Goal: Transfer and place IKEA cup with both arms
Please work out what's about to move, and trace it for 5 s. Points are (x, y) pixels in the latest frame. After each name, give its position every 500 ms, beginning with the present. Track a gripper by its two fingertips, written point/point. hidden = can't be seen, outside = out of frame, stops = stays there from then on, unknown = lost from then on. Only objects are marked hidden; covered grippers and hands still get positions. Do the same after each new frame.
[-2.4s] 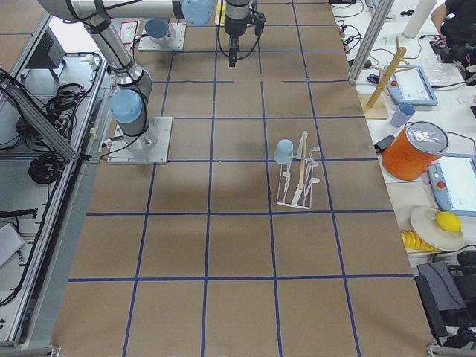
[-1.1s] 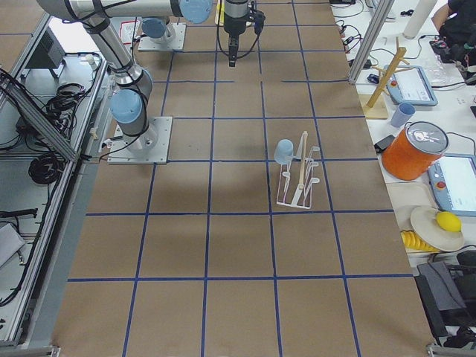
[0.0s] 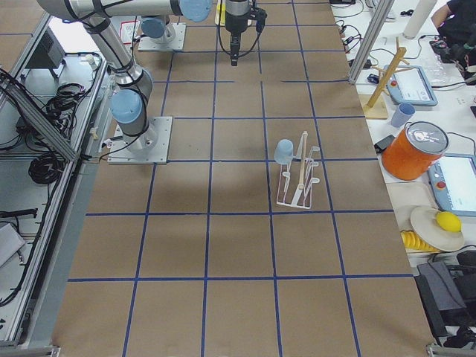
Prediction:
robot's right gripper: (236, 50)/(234, 65) (236, 51)/(235, 66) (239, 53)/(236, 68) (244, 60)/(241, 76) (257, 90)/(256, 107) (270, 114)/(273, 132) (278, 129)/(281, 147) (278, 134)/(281, 152) (278, 136)/(281, 155) (279, 137)/(282, 155) (283, 139)/(285, 157)

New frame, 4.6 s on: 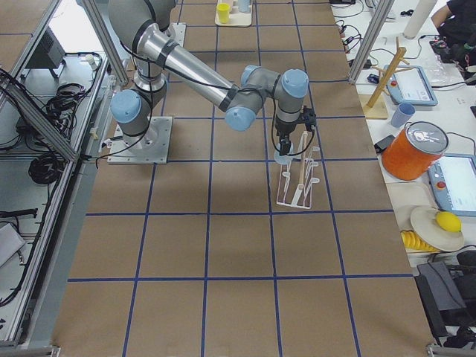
light blue cup: (283, 152) (283, 152) (283, 152) (283, 152) (283, 152) (283, 151) (283, 147) (283, 144) (282, 134) (278, 101) (273, 68)
robot's right gripper: (279, 137)/(282, 155) (283, 140)/(286, 158) (284, 140)/(286, 158) (281, 140)/(283, 158) (283, 140)/(285, 158) (284, 141)/(286, 157) (285, 143)/(286, 156) (286, 139)/(288, 152) (284, 131)/(286, 144) (277, 115)/(279, 129) (276, 70)/(277, 86)

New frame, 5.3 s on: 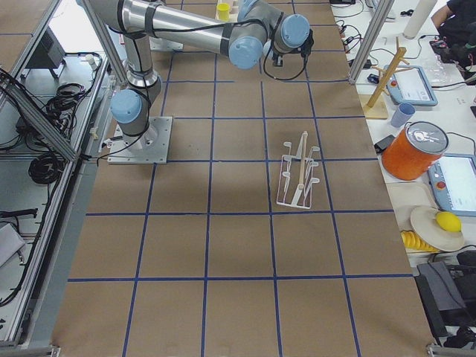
robot's right gripper: (276, 39)/(274, 57) outside/(267, 16) outside outside stops

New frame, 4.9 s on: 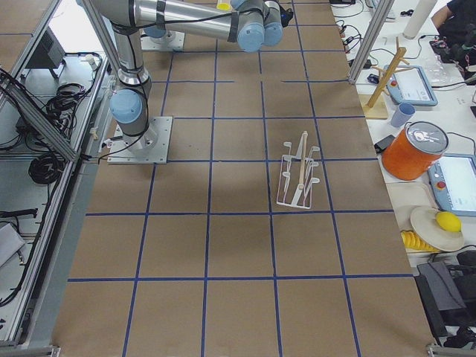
robot's left gripper: outside outside outside outside outside outside outside outside outside outside (247, 3)/(247, 3)
robot's right gripper: outside outside outside outside outside outside outside/(261, 15) (265, 25)/(250, 42) (253, 43)/(240, 59) (254, 50)/(245, 64) (255, 55)/(250, 68)

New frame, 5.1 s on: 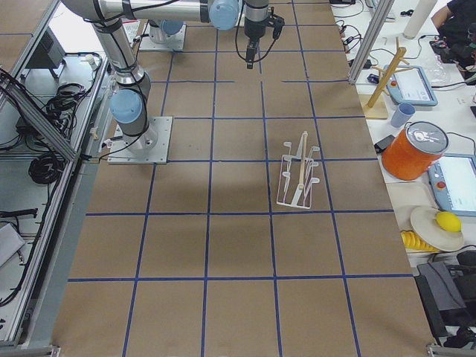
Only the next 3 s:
robot's left gripper: (247, 4)/(246, 5) (246, 7)/(246, 8) (249, 1)/(247, 6) outside outside outside outside

